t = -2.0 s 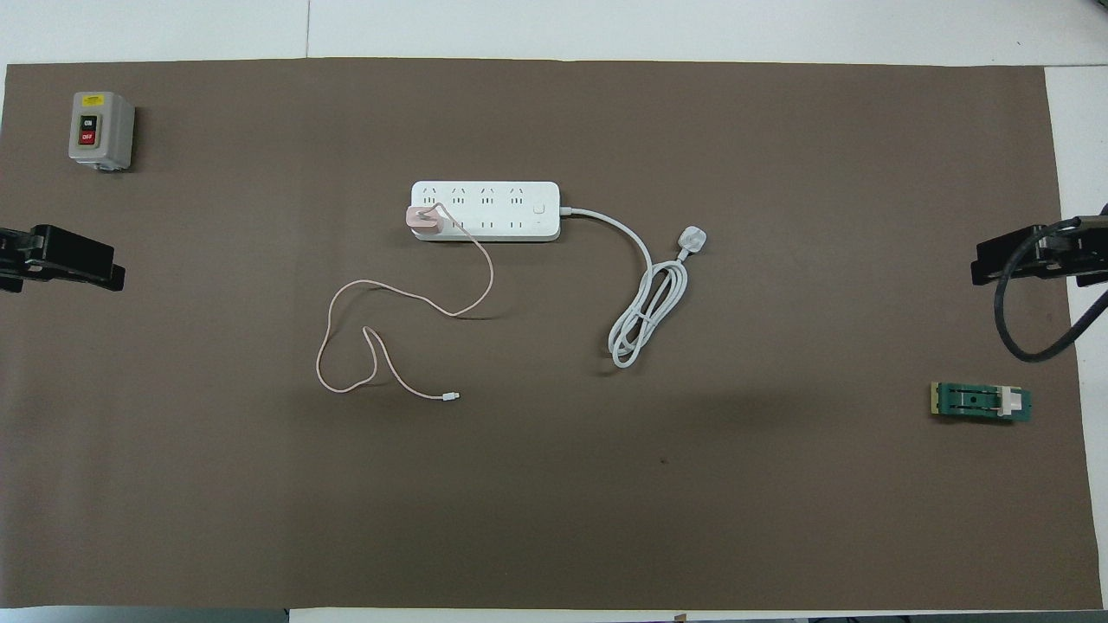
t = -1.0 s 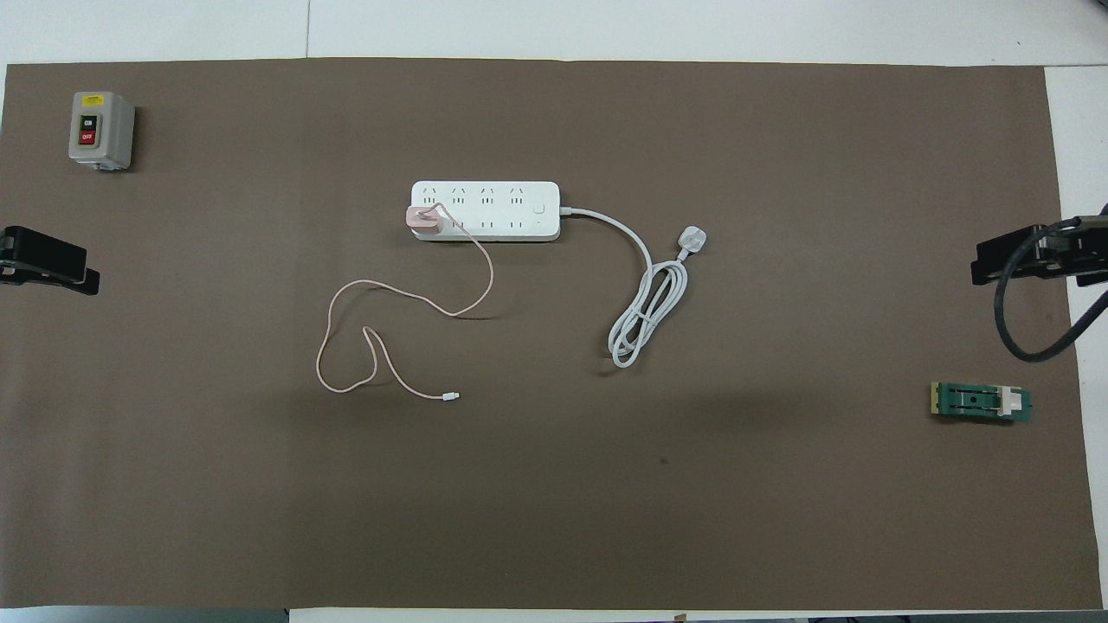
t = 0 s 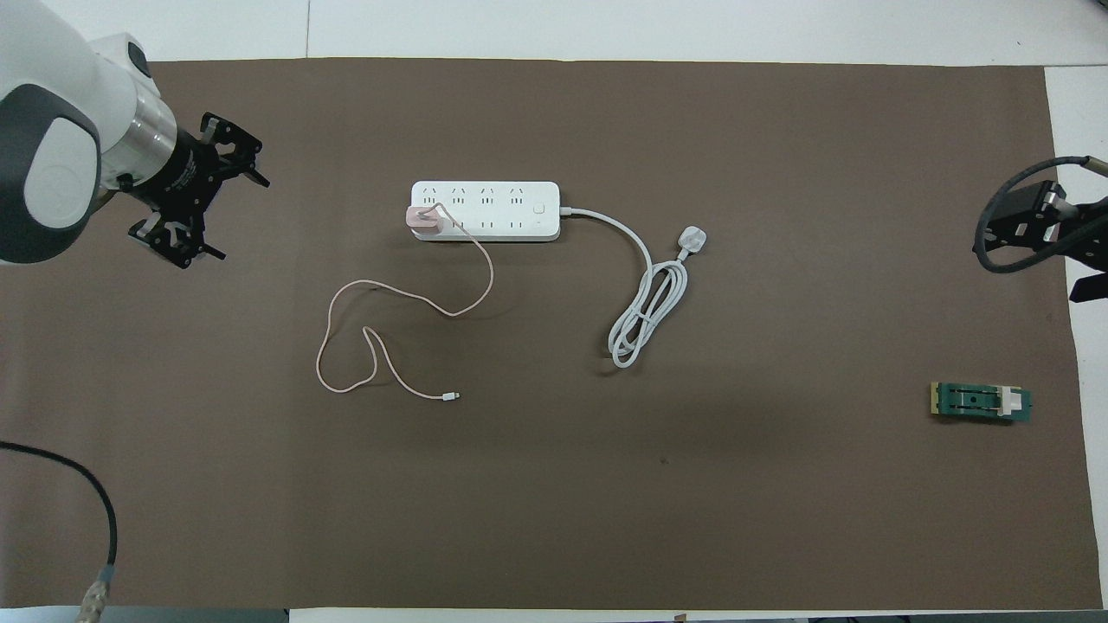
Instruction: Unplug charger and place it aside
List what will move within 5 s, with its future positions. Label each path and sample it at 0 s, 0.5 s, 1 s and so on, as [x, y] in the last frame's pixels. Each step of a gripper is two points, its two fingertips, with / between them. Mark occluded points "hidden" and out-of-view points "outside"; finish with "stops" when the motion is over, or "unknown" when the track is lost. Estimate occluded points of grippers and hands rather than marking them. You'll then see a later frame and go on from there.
robot's left gripper: [260, 181]/[221, 248] [374, 157]/[367, 222] [409, 182]/[408, 244] [419, 187]/[417, 249] [437, 211]/[433, 271] [412, 194]/[412, 255] [396, 182]/[403, 243] [387, 181]/[395, 241] [408, 183]/[416, 244] stops
robot's right gripper: [1075, 288]/[985, 242] [1059, 309]/[1011, 224] [1047, 321]/[1021, 230] [934, 295]/[918, 206] [780, 251]/[771, 172] [705, 190]/[695, 119] [640, 176]/[629, 108] [619, 201]/[609, 136] [586, 221]/[571, 158] [542, 224]/[536, 164] [540, 218]/[539, 159]

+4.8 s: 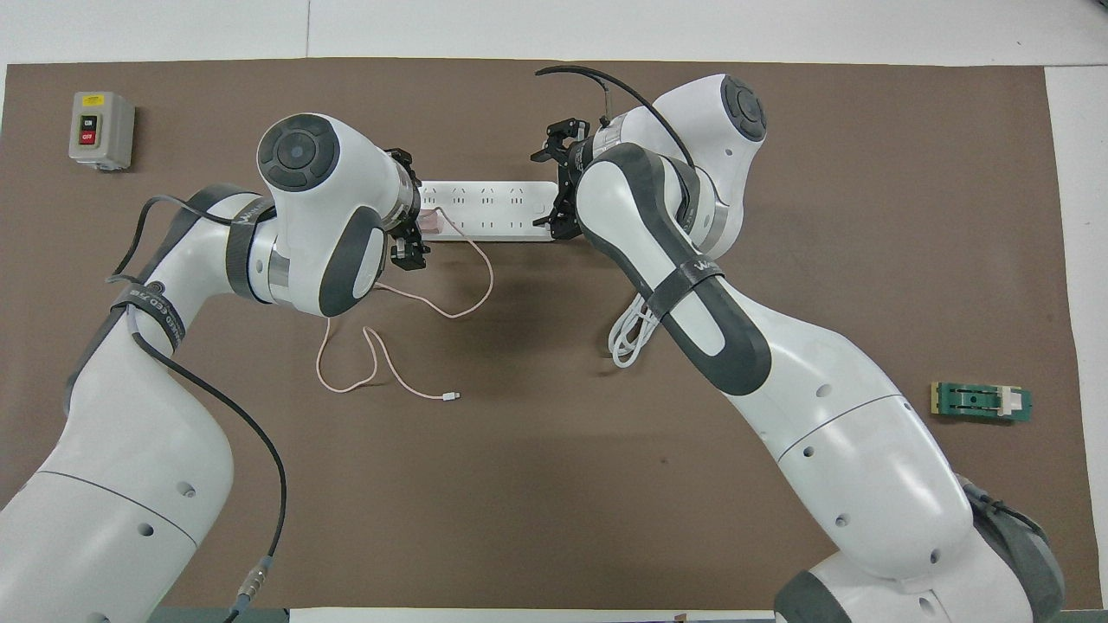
pink charger with cable: [422, 218] [422, 218] [422, 218] [422, 218] [422, 218] [422, 218] [422, 218] [422, 217] [422, 216] [422, 215] [350, 201]
robot's left gripper: [414, 187]/[423, 247] [414, 187]/[423, 247] [413, 186]/[422, 246] [411, 186]/[420, 246] [411, 186]/[420, 246] [410, 186]/[419, 245] [411, 189]/[420, 242] [419, 220]/[419, 222] [419, 221]/[419, 222] [419, 221]/[419, 222] [360, 194]/[360, 196]
robot's right gripper: [539, 220]/[536, 161] [539, 219]/[538, 161] [527, 232]/[524, 174] [522, 242]/[517, 184] [522, 243]/[518, 185] [529, 239]/[524, 181] [533, 238]/[527, 180] stops

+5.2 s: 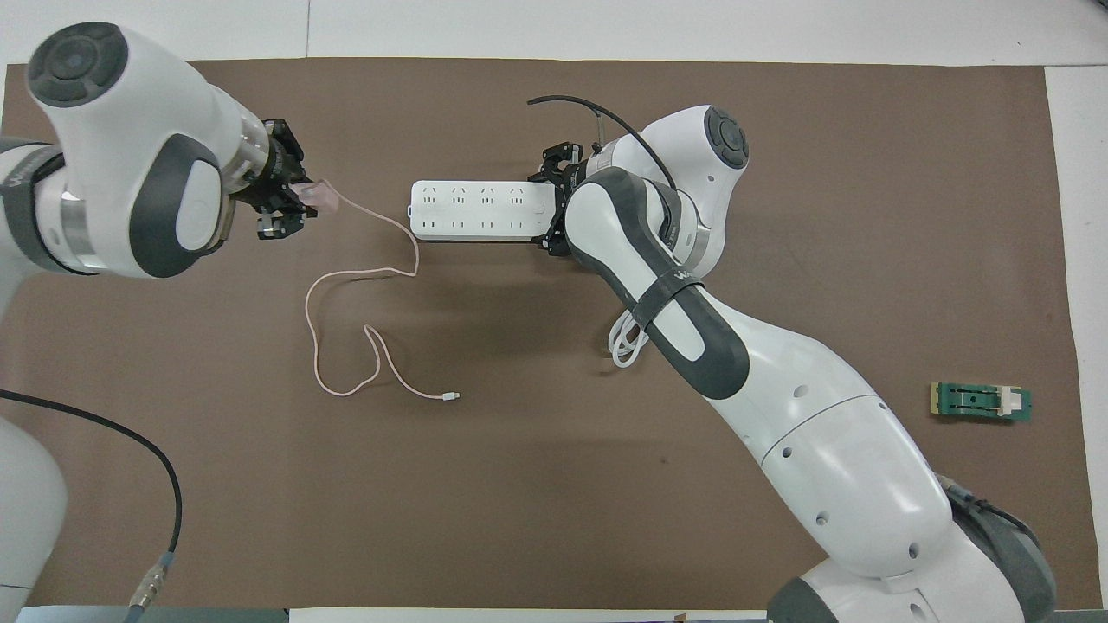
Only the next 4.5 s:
pink charger with cable: [315, 196] [167, 249] [208, 296] [246, 296] stops
robot's left gripper: [311, 199]/[311, 201] [155, 252]/[154, 254] [168, 274]/[151, 298] [149, 233]/[93, 286] [135, 260]/[54, 299] [143, 310]/[52, 333] [157, 314]/[64, 328] [153, 313]/[60, 321] stops
robot's right gripper: [537, 237]/[533, 183] [542, 230]/[538, 169] [630, 223]/[613, 157] [844, 245]/[787, 190] [1018, 266]/[926, 250] [1070, 283]/[978, 287] [1068, 282]/[976, 284] [1092, 283]/[995, 287] [1084, 275]/[988, 279] [1075, 276]/[981, 279]

